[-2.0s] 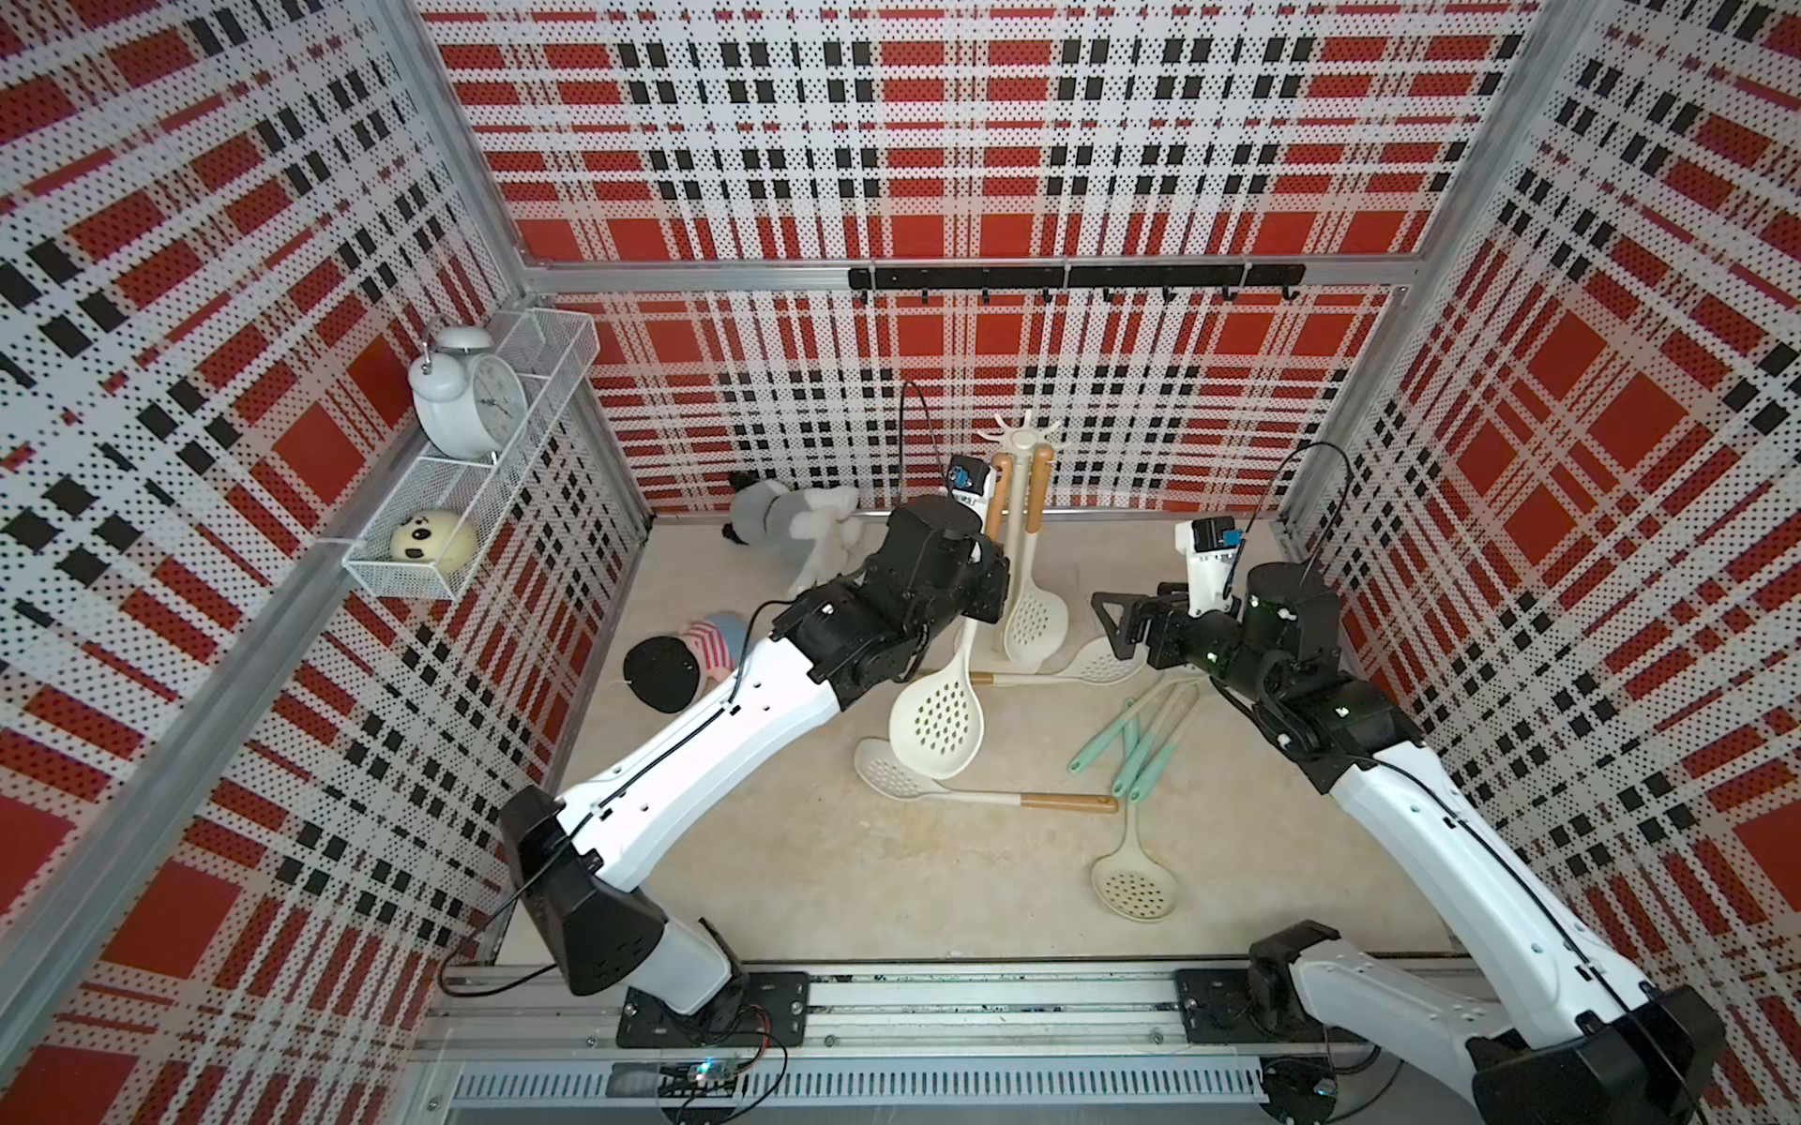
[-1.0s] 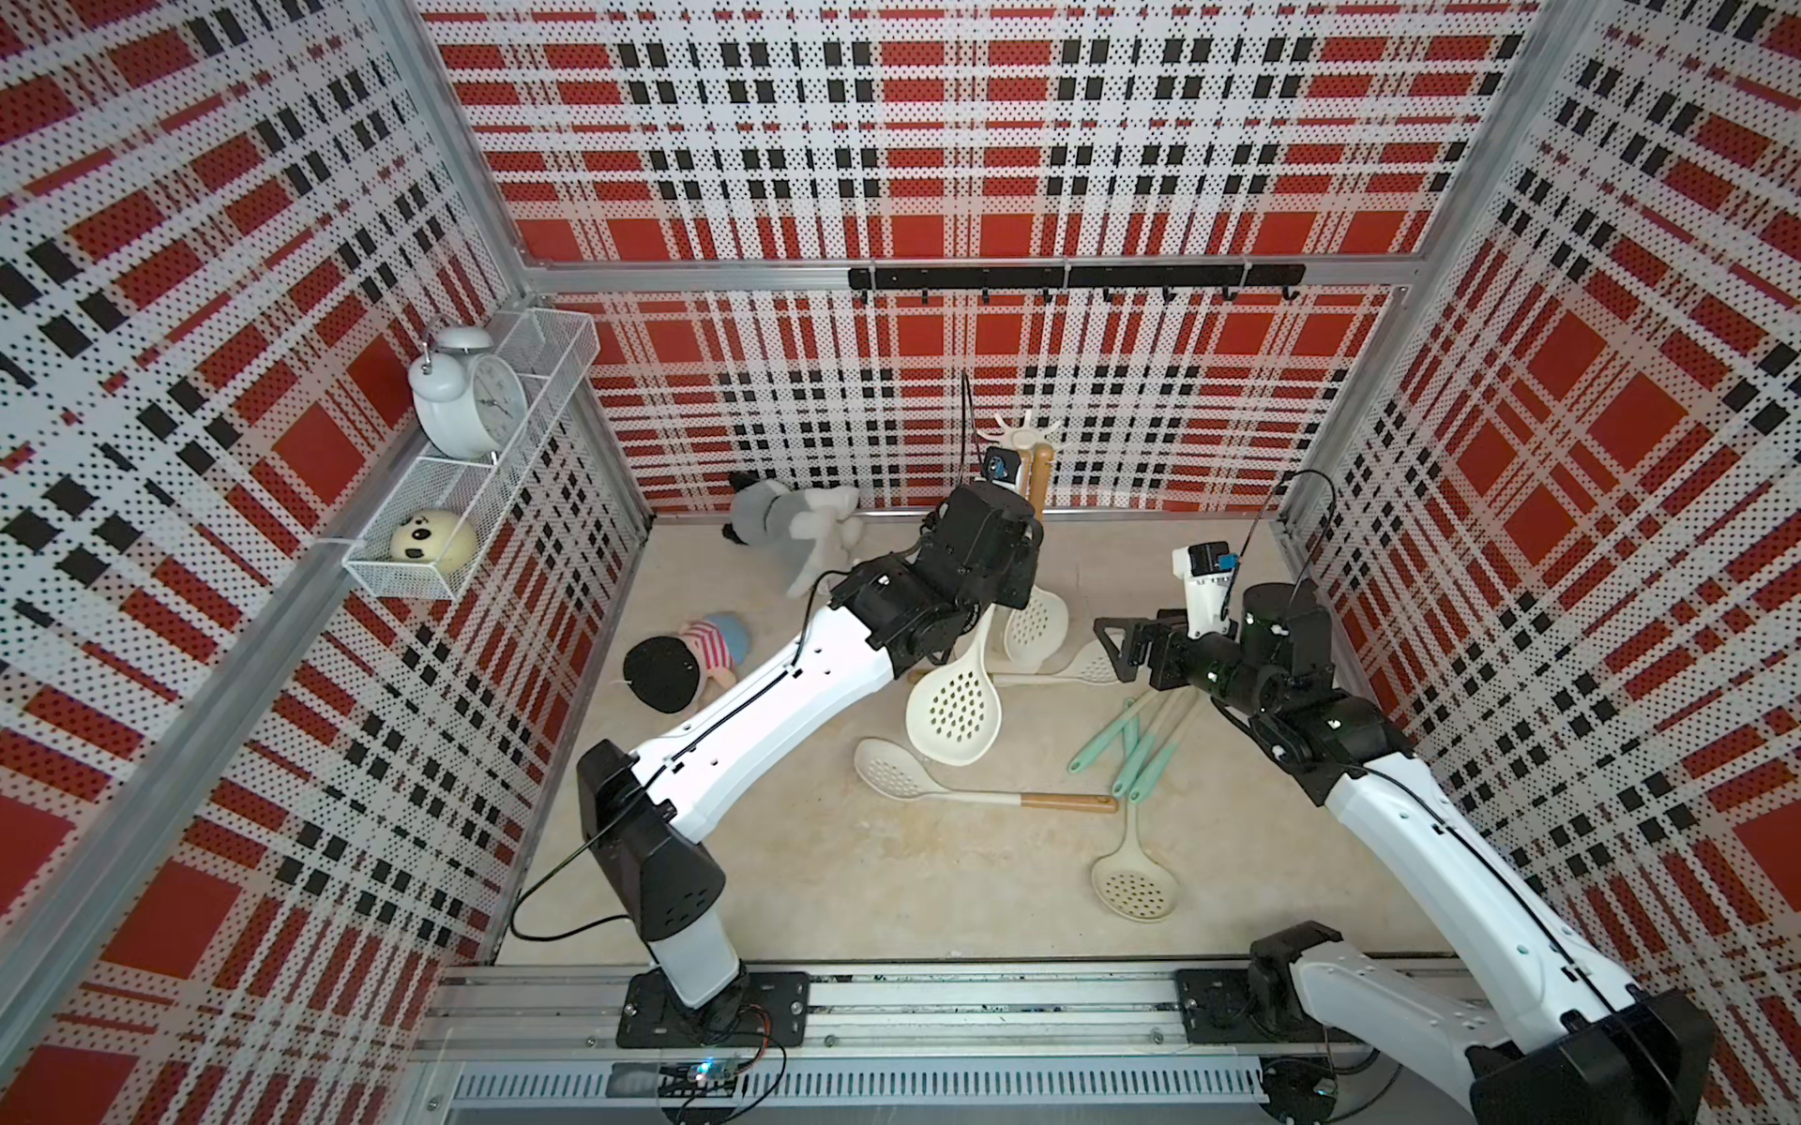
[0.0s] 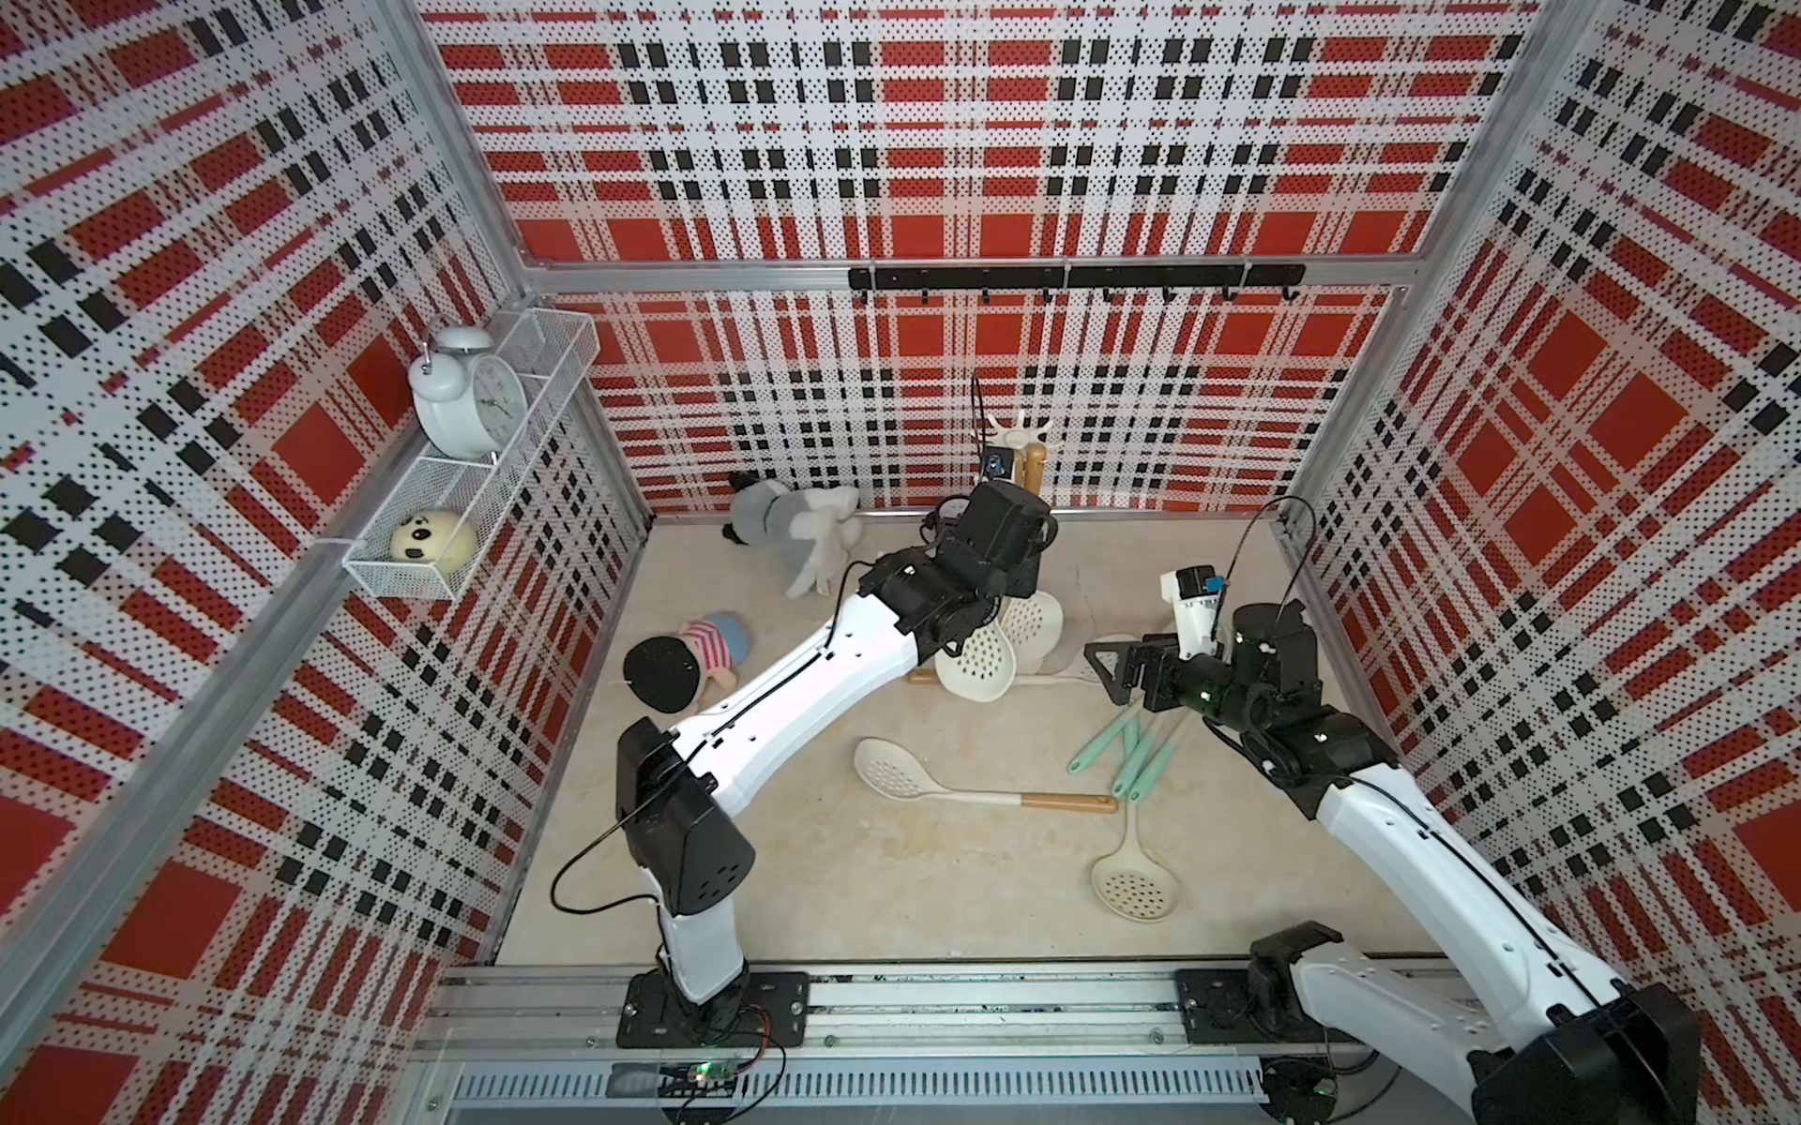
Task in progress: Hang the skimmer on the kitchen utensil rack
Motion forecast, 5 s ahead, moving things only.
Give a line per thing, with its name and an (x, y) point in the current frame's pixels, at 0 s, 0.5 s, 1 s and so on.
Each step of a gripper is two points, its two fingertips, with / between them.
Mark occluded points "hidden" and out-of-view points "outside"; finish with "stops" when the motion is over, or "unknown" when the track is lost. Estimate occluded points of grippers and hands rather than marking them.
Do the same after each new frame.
cream skimmer with wooden handle: (962, 787) (962, 787) (962, 787) (962, 787) (962, 787) (940, 773) (924, 705) (941, 678) (962, 671) (994, 668) (1016, 704)
robot's left gripper: (970, 533)/(1023, 540) (924, 541)/(1007, 556) (838, 635)/(895, 636) (827, 749)/(879, 734) (848, 773)/(879, 764) (844, 753)/(849, 752) (805, 705)/(809, 703) (838, 701)/(841, 699) (854, 702)/(856, 700) (834, 698)/(862, 683) (896, 615)/(949, 647)
robot's right gripper: (1089, 649)/(1144, 641) (1106, 633)/(1164, 629) (1061, 686)/(1120, 672) (1011, 763)/(1064, 735) (1015, 753)/(1069, 727) (1032, 730)/(1096, 710) (1076, 691)/(1114, 686) (1023, 659)/(1044, 644) (1018, 620)/(1021, 611) (1061, 600)/(1068, 597) (1016, 637)/(1025, 621)

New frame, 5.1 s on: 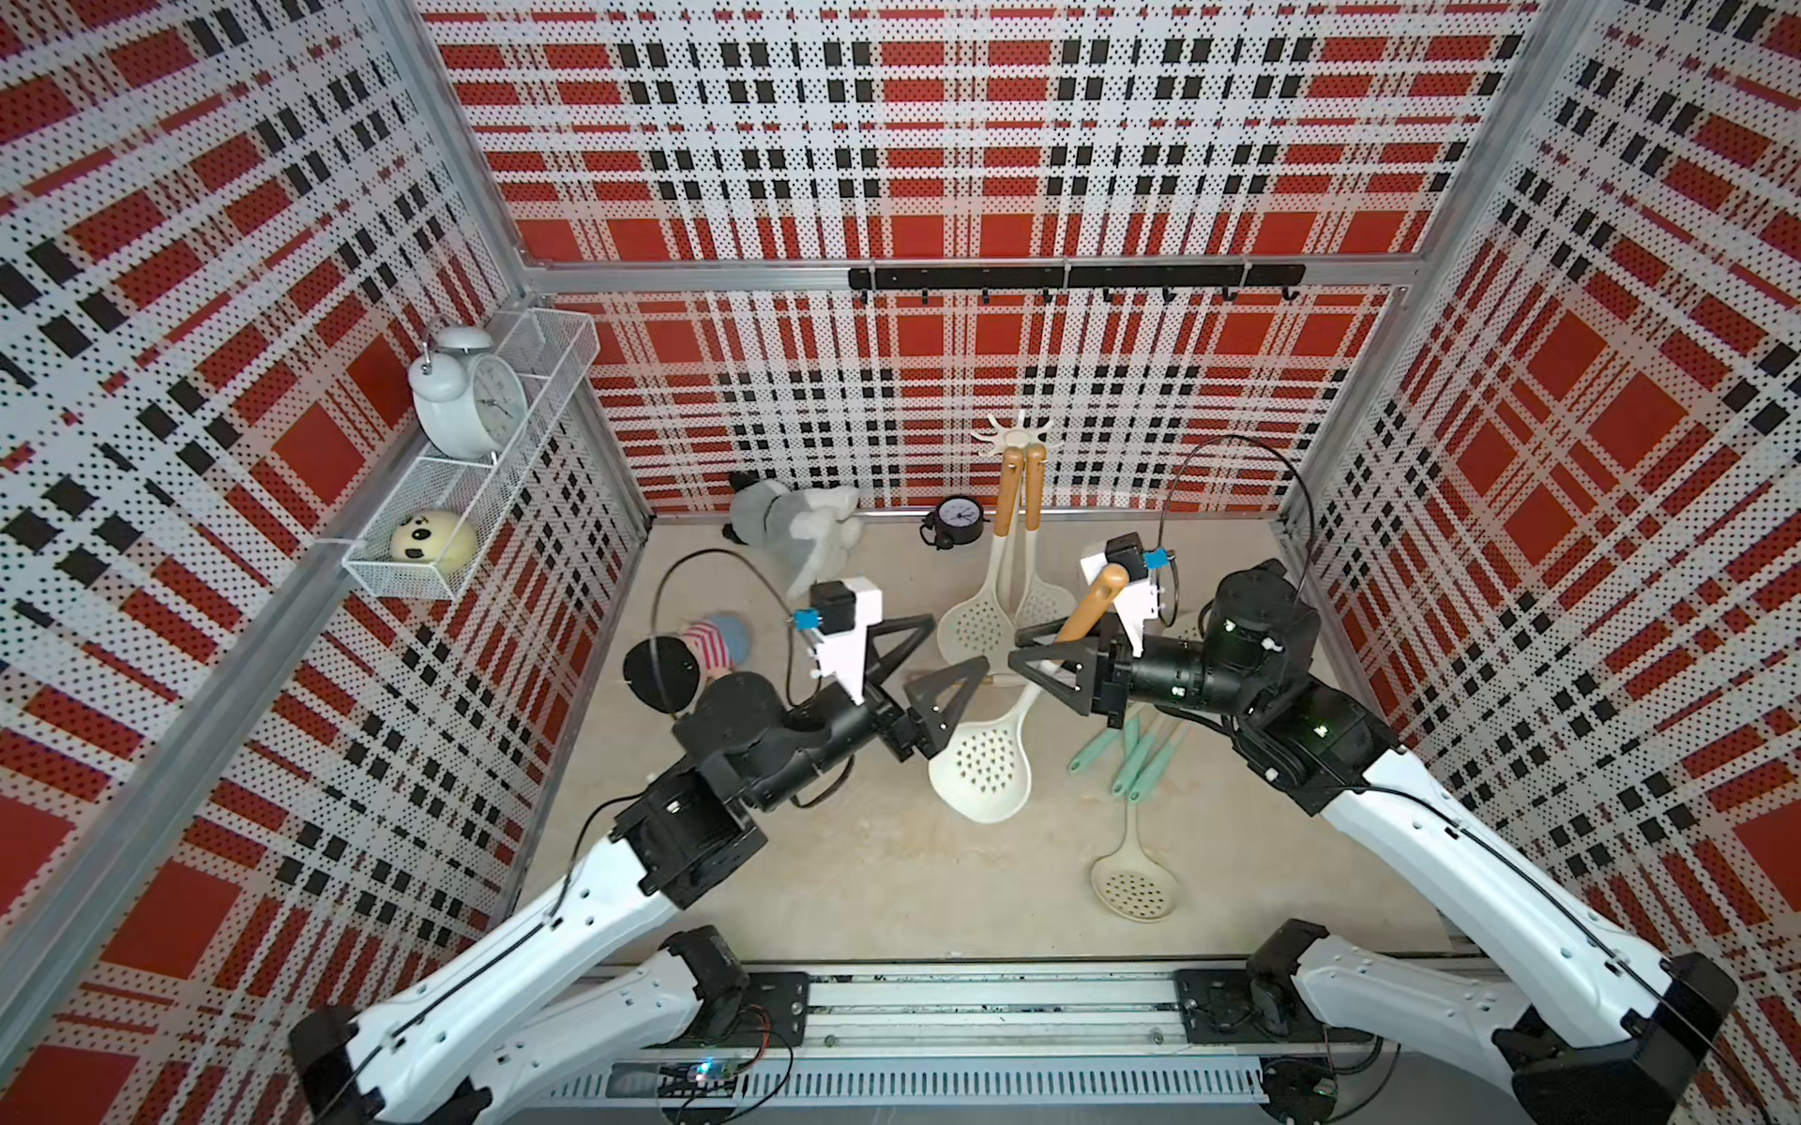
cream skimmer with wooden handle: (1019, 709) (1022, 744) (1021, 752) (1019, 739) (1019, 712) (1010, 700) (1006, 699) (1035, 696) (1087, 698) (1135, 709) (1155, 708)
robot's left gripper: (932, 621)/(983, 662) (1043, 698)/(1059, 751) (1059, 731)/(1061, 743) (1037, 713)/(1041, 725) (1022, 664)/(1033, 670) (1004, 652)/(1016, 656) (1000, 651)/(1013, 654) (984, 647)/(1021, 657) (876, 595)/(908, 598) (913, 527)/(940, 537) (955, 530)/(976, 542)
robot's right gripper: (1011, 655)/(1018, 638) (1019, 689)/(1012, 667) (1030, 697)/(1016, 662) (1064, 664)/(1085, 608) (1030, 597)/(1080, 559) (998, 569)/(1044, 537) (965, 579)/(993, 558) (969, 586)/(982, 577) (1114, 576)/(1128, 573) (1103, 605)/(1114, 600) (1121, 595)/(1132, 590)

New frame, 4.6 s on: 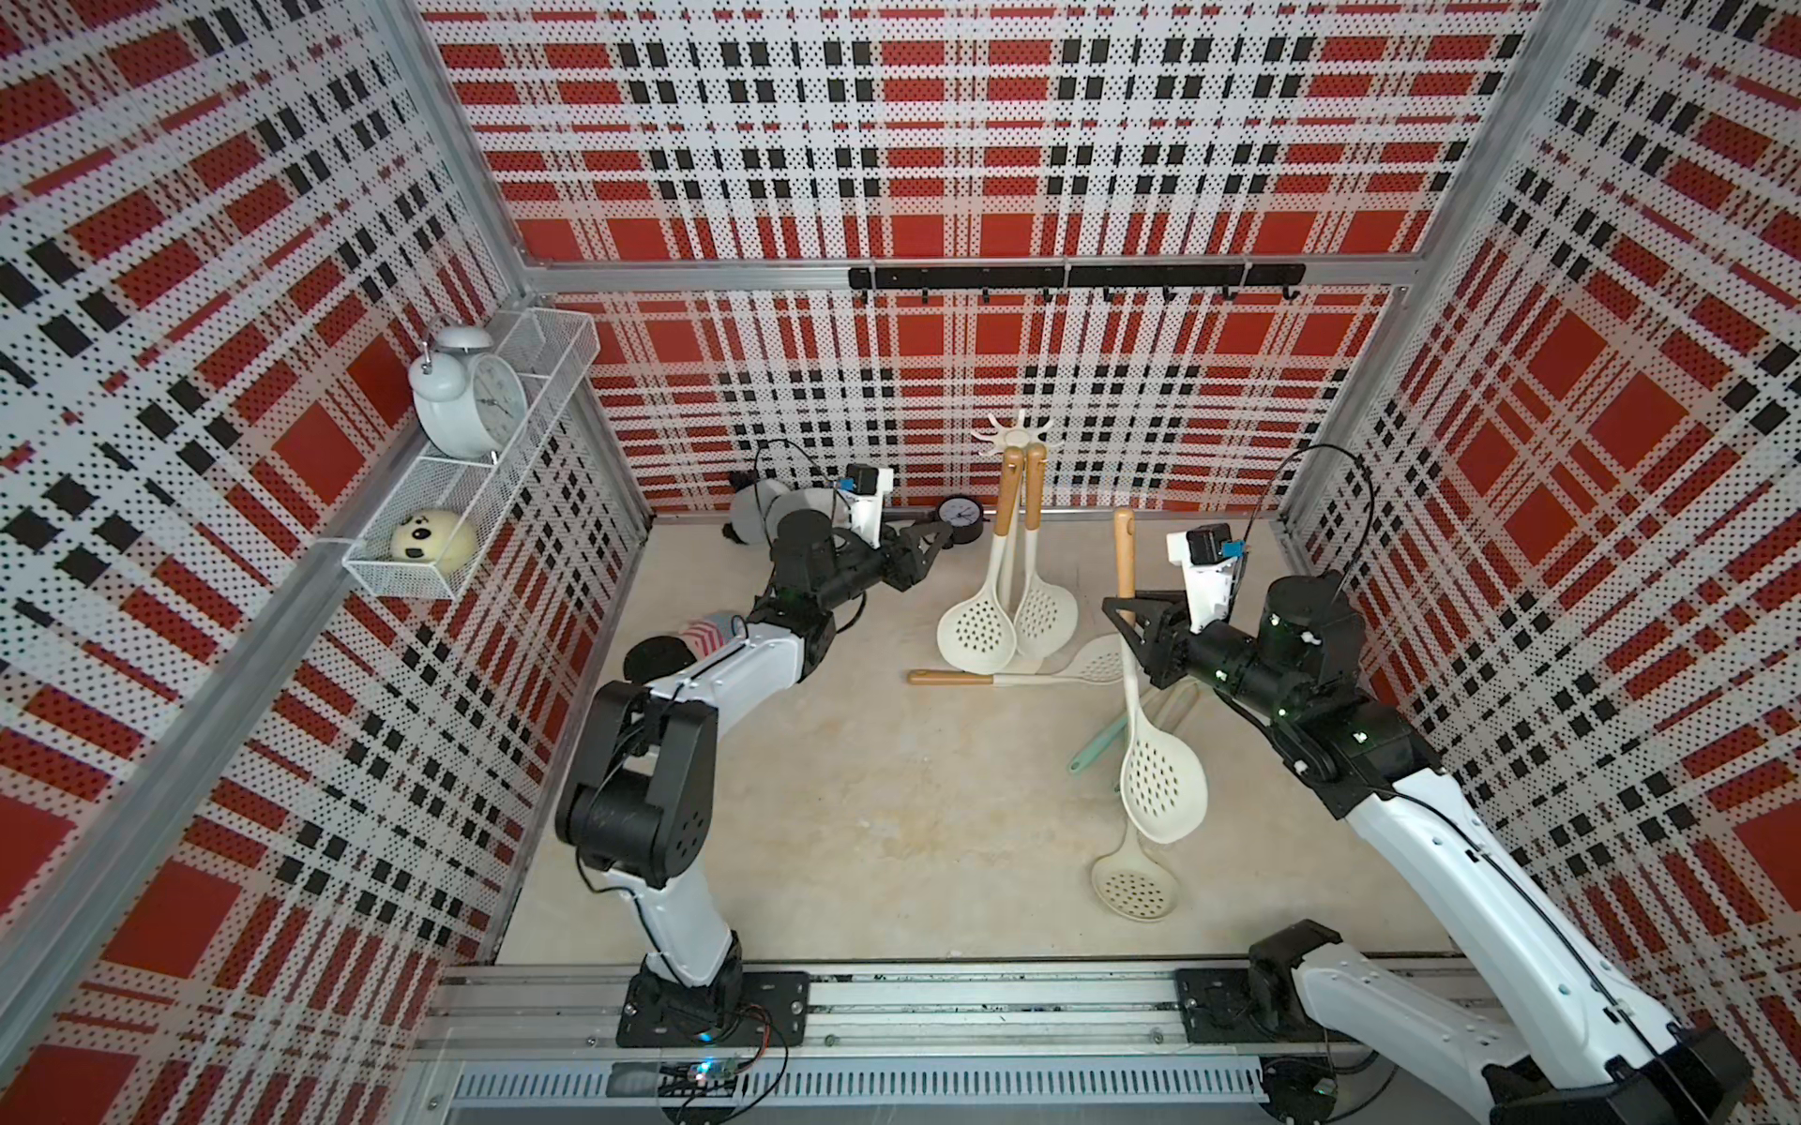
cream skimmer with wooden handle: (1038, 568) (1044, 572) (1049, 574) (1043, 566) (1043, 567) (1044, 566) (1018, 551) (990, 544) (981, 553) (982, 561) (973, 568)
cream utensil rack: (1013, 554) (1019, 556) (1023, 557) (1024, 557) (1024, 557) (1024, 555) (992, 557) (963, 568) (953, 583) stops
robot's left gripper: (925, 518)/(950, 528) (974, 533)/(995, 546) (992, 545)/(1013, 563) (991, 572)/(1012, 590) (1011, 523)/(1031, 544) (1034, 487)/(1045, 502) (1024, 483)/(1031, 492) (945, 472)/(960, 474) (927, 511)/(943, 508) (893, 518)/(971, 512) (907, 513)/(936, 532)
robot's right gripper: (1107, 603)/(1118, 597) (1123, 595)/(1135, 590) (1128, 595)/(1140, 589) (1124, 600)/(1136, 594) (1124, 600)/(1136, 595) (1124, 604)/(1135, 598) (1123, 605)/(1134, 600) (1118, 617)/(1130, 612) (1116, 622)/(1127, 617) (1120, 621)/(1131, 617) (1067, 603)/(1073, 597)

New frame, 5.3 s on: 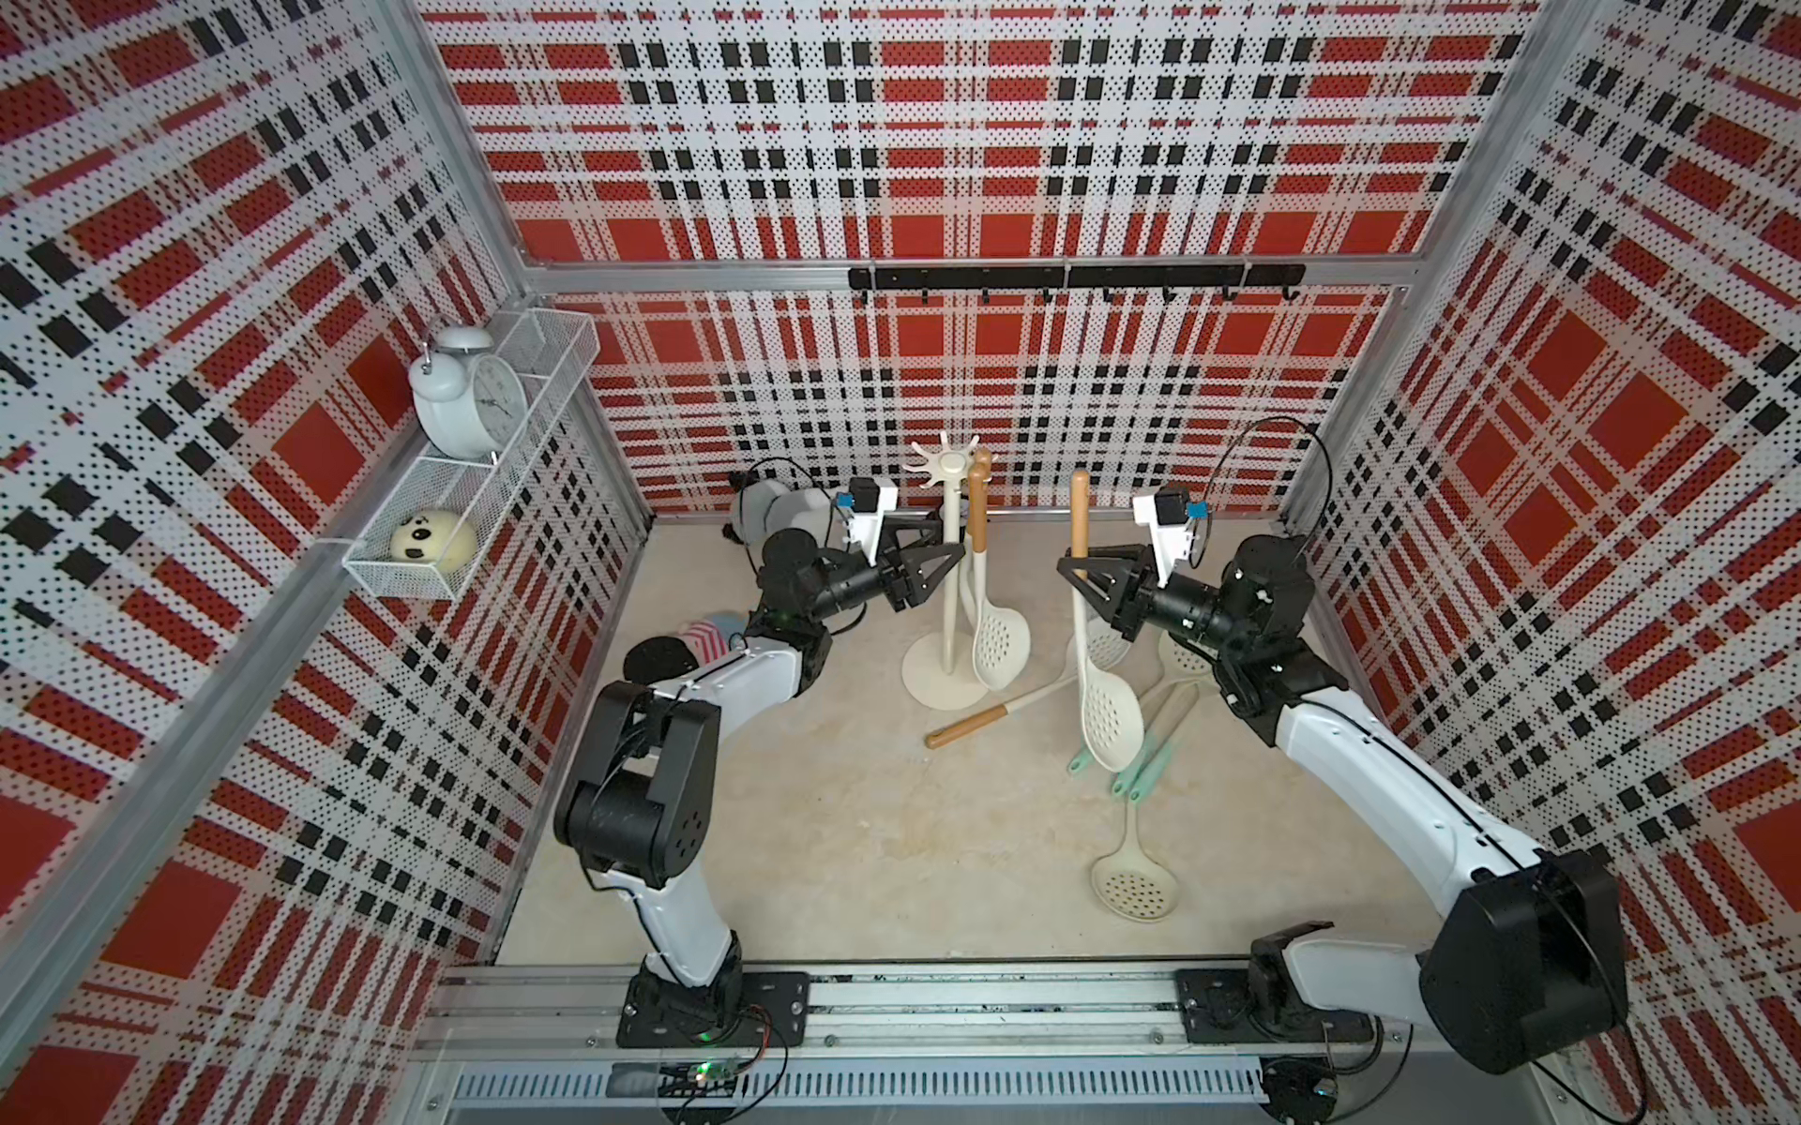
cream skimmer with wooden handle: (988, 593) (972, 579) (958, 568) (953, 565) (948, 564) (943, 569) stops
cream skimmer with wooden handle: (1098, 658) (1099, 660) (1102, 664) (1110, 678) (1117, 690) (1118, 691) (1119, 662) (1101, 597) (1077, 589) (1068, 586) (1060, 590)
cream skimmer with wooden handle: (971, 568) (958, 556) (945, 546) (928, 551) (912, 556) (898, 564) stops
cream utensil rack: (948, 588) (942, 593) (935, 597) (922, 598) stops
robot's left gripper: (941, 526)/(961, 549) (954, 540)/(958, 547) (926, 525)/(934, 530) (918, 530)/(934, 531) (901, 552)/(915, 548) (847, 577)/(925, 548) (805, 590)/(881, 575) (840, 571)/(902, 580) (849, 581)/(905, 591) stops
robot's right gripper: (1062, 563)/(1068, 555) (1063, 560)/(1069, 553) (1071, 567)/(1078, 560) (1083, 585)/(1091, 579) (1082, 596)/(1090, 590) (1085, 597)/(1094, 591) (1074, 563)/(1081, 555) (1019, 534)/(1022, 523) (991, 541)/(992, 530) (985, 534)/(987, 524) (973, 543)/(975, 533)

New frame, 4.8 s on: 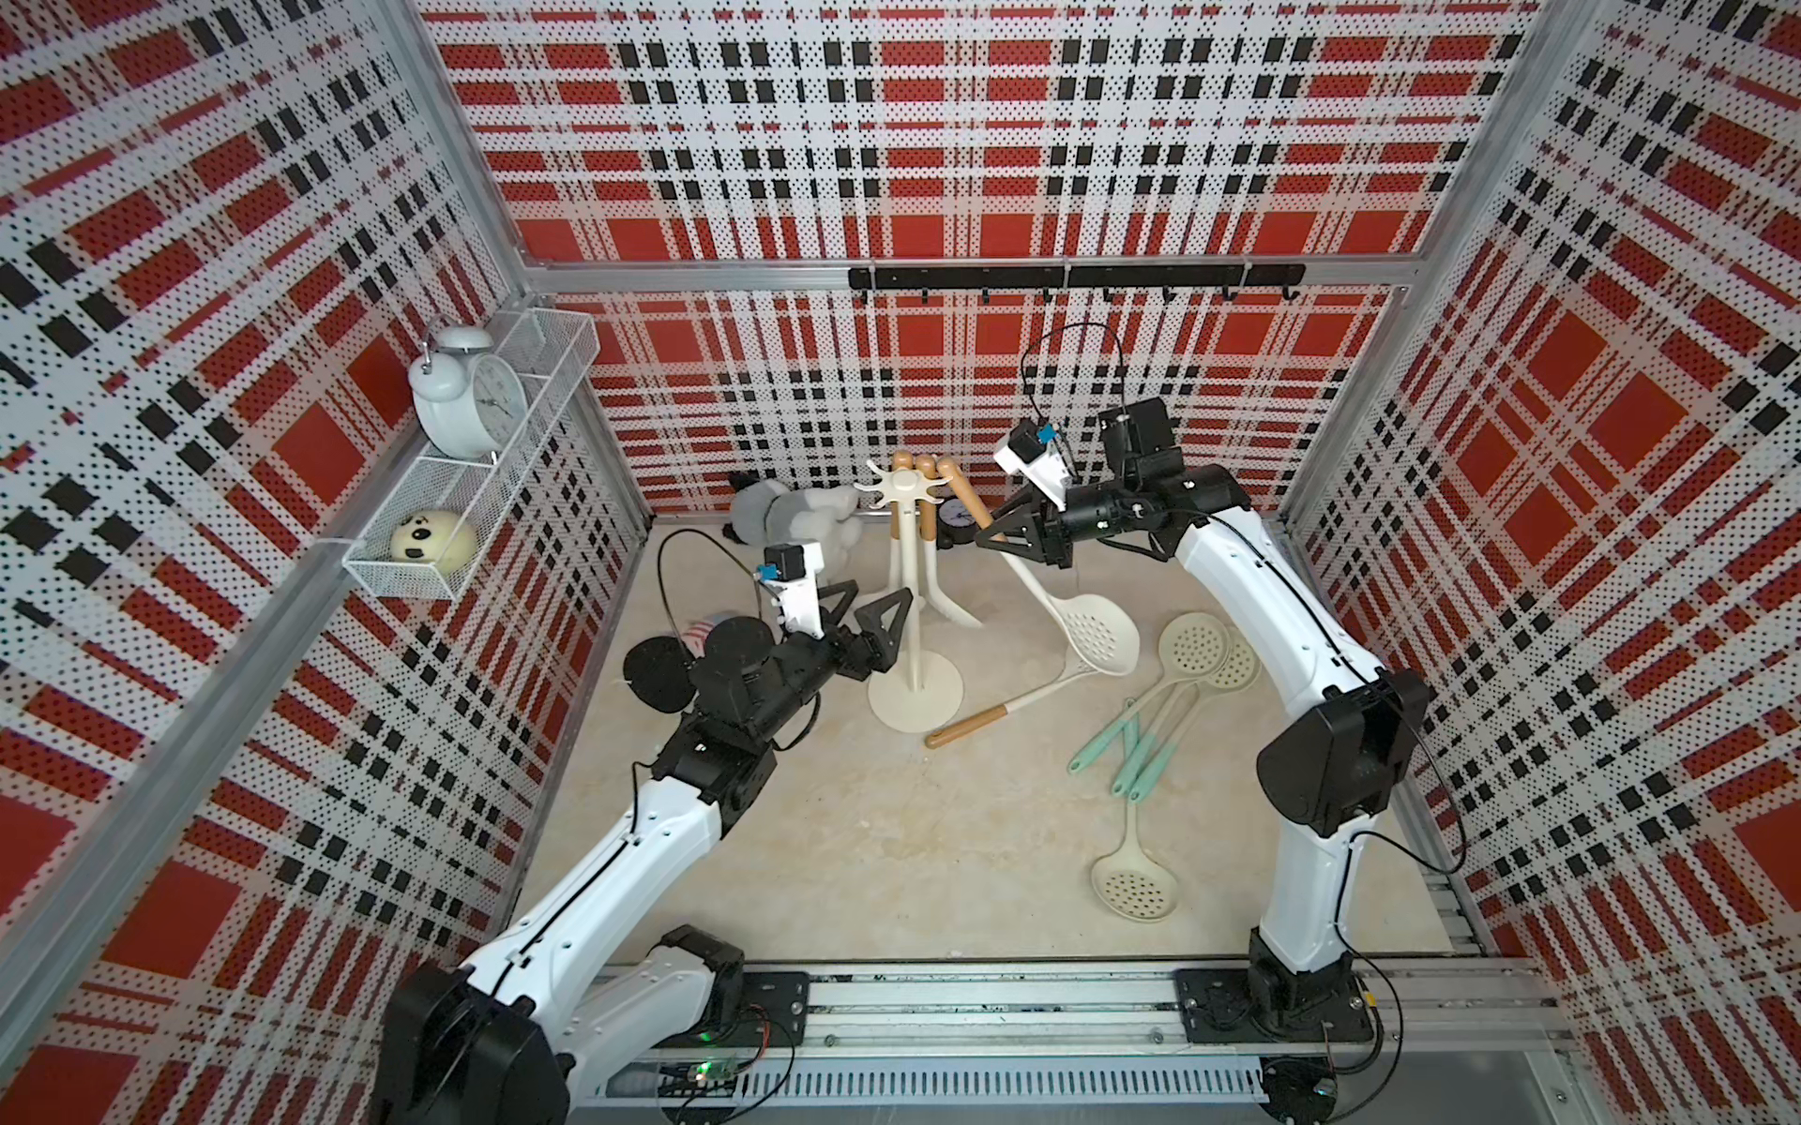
cream skimmer with wooden handle: (1061, 588) (1059, 592) (1061, 591) (1063, 595) (1051, 596) (1036, 596) (1013, 596) (986, 596) (955, 594) stops
robot's left gripper: (855, 585)/(908, 595) (861, 589)/(912, 598) (875, 596)/(921, 606) (876, 597)/(923, 607) (880, 599)/(925, 609) (876, 597)/(923, 607) (875, 597)/(921, 606) (877, 597)/(918, 605) (885, 598)/(923, 605) (894, 596)/(932, 604) (873, 600)/(921, 610)
robot's right gripper: (976, 539)/(978, 529) (978, 548)/(981, 538) (982, 534)/(985, 524) (984, 539)/(987, 528) (971, 546)/(974, 535) (966, 548)/(969, 537) (961, 546)/(973, 514) (978, 487)/(980, 485) (965, 476)/(965, 475) (943, 480)/(944, 479) (966, 504)/(980, 486)

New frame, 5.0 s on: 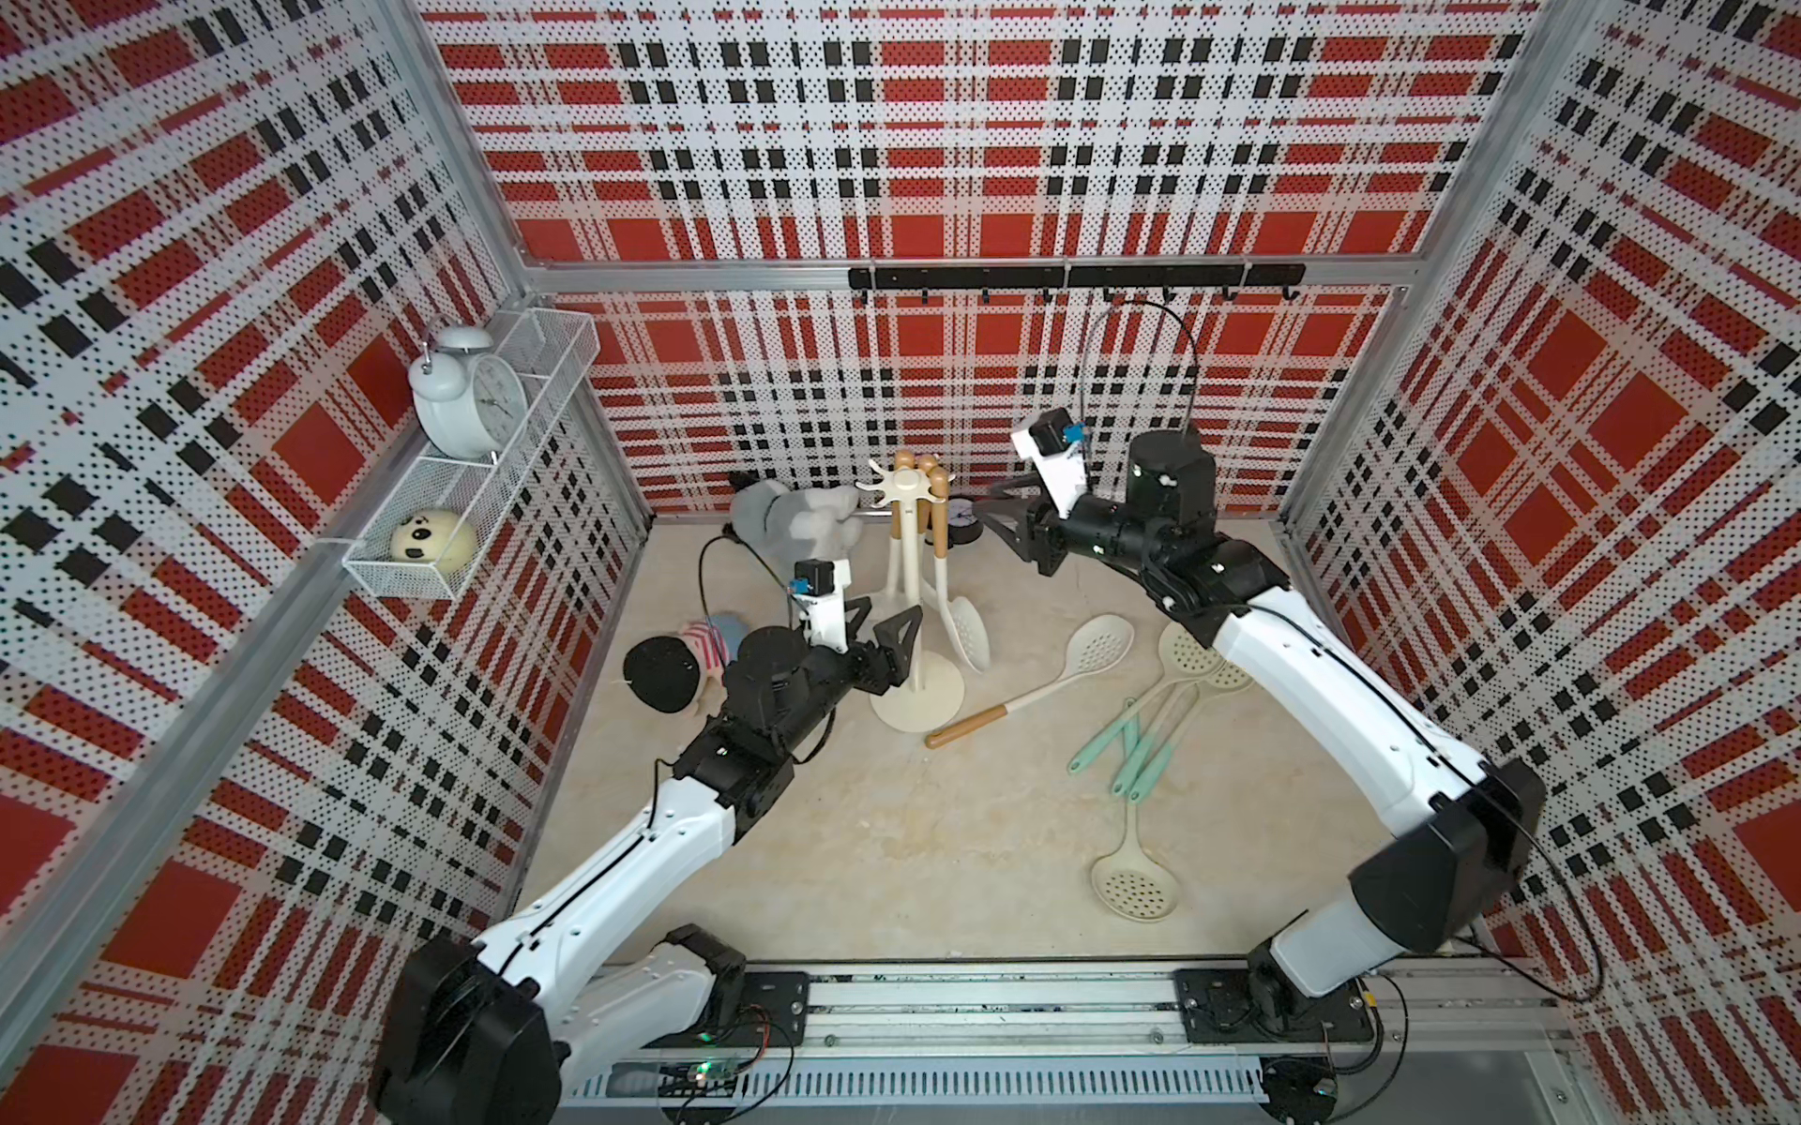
cream skimmer with wooden handle: (1050, 678) (1050, 678) (1052, 678) (1064, 688) (1086, 656) (1112, 595) (1121, 561) (1114, 569) (1112, 576) (1078, 626) (1015, 683)
robot's left gripper: (872, 603)/(921, 614) (913, 722)/(956, 738) (947, 732)/(990, 744) (931, 722)/(972, 730) (916, 689)/(955, 704) (866, 641)/(910, 660) (910, 618)/(943, 645) (903, 572)/(920, 589) (922, 575)/(934, 585) (917, 575)/(924, 579) (898, 561)/(910, 563)
robot's right gripper: (975, 507)/(990, 489) (1073, 630)/(1117, 629) (1109, 631)/(1154, 645) (1124, 648)/(1127, 648) (1151, 607)/(1154, 607) (1221, 557)/(1224, 559) (1216, 564)/(1216, 567) (1211, 572)/(1211, 574) (1206, 578)/(1207, 580) (1203, 573)/(1217, 592) (1040, 622)/(1098, 570)

